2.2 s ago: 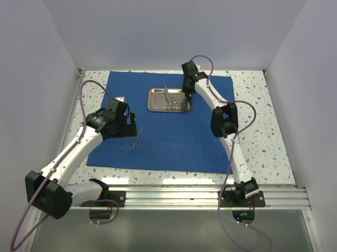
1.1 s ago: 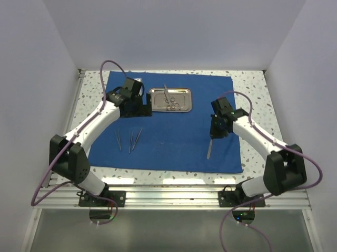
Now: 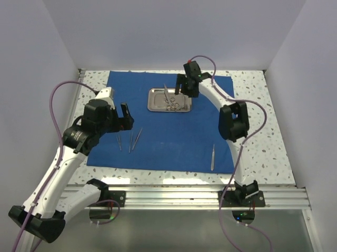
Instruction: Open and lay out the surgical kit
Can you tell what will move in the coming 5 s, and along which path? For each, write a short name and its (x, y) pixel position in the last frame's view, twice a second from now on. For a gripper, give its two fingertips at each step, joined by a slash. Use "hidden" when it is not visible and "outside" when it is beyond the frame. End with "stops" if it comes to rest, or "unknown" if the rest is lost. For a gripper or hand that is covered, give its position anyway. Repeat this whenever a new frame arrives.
steel scalpel handle: (175, 108) (175, 108) (175, 108) (176, 108) (176, 108) (177, 107) (176, 108) (176, 107) (176, 106) (182, 106) (210, 144)
robot's left gripper: (114, 122)/(133, 120) (112, 129)/(131, 128) (112, 130)/(132, 130) (113, 130)/(133, 131) (114, 128)/(134, 129) (115, 129)/(134, 129) (113, 130)/(132, 131) (111, 131)/(131, 132) (113, 132)/(133, 134) (114, 132)/(134, 133) (126, 127)/(144, 127)
robot's right gripper: (177, 94)/(189, 96) (179, 91)/(188, 93) (183, 95)/(184, 95) (184, 96)/(184, 96) (185, 89)/(185, 89) (177, 100)/(186, 101) (172, 102)/(180, 103) (176, 103)/(177, 103) (176, 103)/(176, 103) (183, 99)/(183, 99) (211, 141)/(211, 141)

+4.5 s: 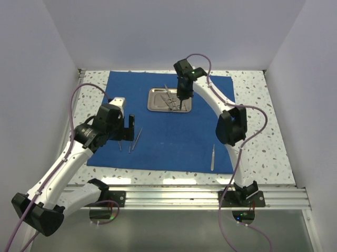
steel scalpel handle: (181, 104) (209, 143) (216, 157) stops
robot's left gripper: (114, 132)/(133, 134) (124, 127)/(143, 128) (134, 120)/(152, 120) (128, 124)/(146, 125) (120, 130)/(139, 129) (121, 130)/(140, 130) (123, 130)/(142, 129) (121, 129)/(141, 129) (124, 130)/(142, 130) (128, 128)/(146, 127) (134, 127)/(151, 126)
robot's right gripper: (182, 99)/(182, 99) (209, 138)/(210, 138) (203, 141)/(219, 142) (179, 97)/(194, 98) (182, 101)/(191, 101) (185, 108)/(191, 107) (181, 109)/(186, 108) (183, 110)/(185, 109) (186, 109)/(186, 109) (200, 110)/(200, 110) (186, 102)/(194, 103)

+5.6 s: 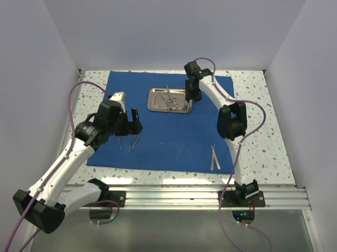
steel scalpel handle: (178, 110) (178, 110) (178, 110) (178, 110) (178, 110) (179, 110) (184, 109) (193, 113) (211, 142) (214, 156) (214, 156)
robot's left gripper: (123, 129)/(142, 127) (121, 131)/(140, 129) (121, 131)/(140, 129) (120, 131)/(139, 129) (119, 131)/(139, 129) (119, 131)/(138, 129) (119, 131)/(138, 129) (126, 131)/(144, 129) (141, 114)/(158, 112) (156, 100)/(171, 97) (157, 93)/(171, 90)
robot's right gripper: (189, 102)/(194, 102) (189, 104)/(193, 104) (188, 100)/(192, 100) (187, 103)/(191, 103) (187, 105)/(191, 105) (186, 106)/(187, 106) (186, 106)/(187, 106) (193, 108)/(194, 108) (210, 144)/(212, 144) (206, 152)/(220, 153) (209, 150)/(223, 152)

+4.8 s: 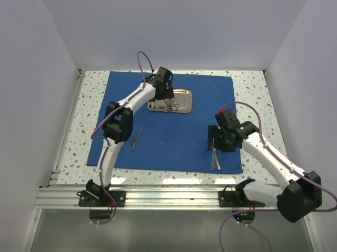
steel surgical scissors: (170, 94) (170, 94) (170, 95) (168, 97) (166, 93) (169, 128) (170, 135) (171, 142) (172, 145) stops
robot's left gripper: (155, 100)/(170, 98) (161, 88)/(172, 85) (166, 91)/(170, 90) (168, 91)/(169, 91) (168, 86)/(168, 86) (171, 125)/(171, 125) (171, 135)/(184, 134) (161, 97)/(173, 95) (160, 95)/(171, 95) (164, 90)/(170, 91) (166, 93)/(171, 94)
robot's right gripper: (208, 149)/(222, 150) (210, 151)/(224, 153) (211, 153)/(225, 155) (211, 152)/(225, 154) (211, 153)/(225, 155) (210, 153)/(223, 155) (209, 154)/(222, 156) (210, 154)/(223, 156) (210, 156)/(223, 158) (209, 158)/(222, 159) (207, 156)/(220, 157)

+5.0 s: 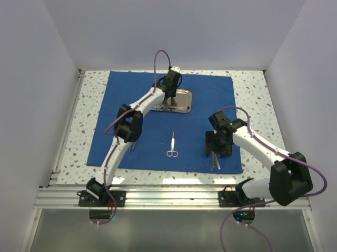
ring-handled steel forceps: (166, 103) (168, 104) (176, 105) (180, 109) (173, 129) (167, 146) stops
robot's left gripper: (166, 93)/(171, 94) (168, 95)/(168, 95) (178, 99)/(178, 99) (187, 95)/(187, 95) (177, 123)/(177, 123) (170, 121)/(182, 122) (157, 96)/(168, 96) (155, 105)/(163, 106) (158, 109)/(161, 109) (158, 109)/(158, 109) (161, 105)/(162, 105)

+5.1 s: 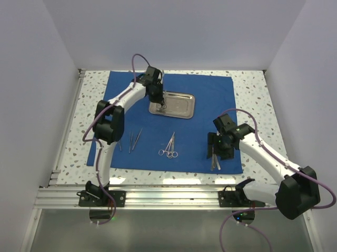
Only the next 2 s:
steel surgical scissors: (163, 102) (166, 120) (169, 137) (167, 142) (167, 142)
robot's left gripper: (163, 103)/(163, 103) (160, 113)/(161, 113) (168, 139)/(169, 139) (166, 139)/(176, 140) (136, 104)/(152, 105)
robot's right gripper: (208, 157)/(220, 159) (207, 156)/(219, 158) (205, 153)/(217, 155) (204, 148)/(220, 150) (212, 132)/(229, 134)

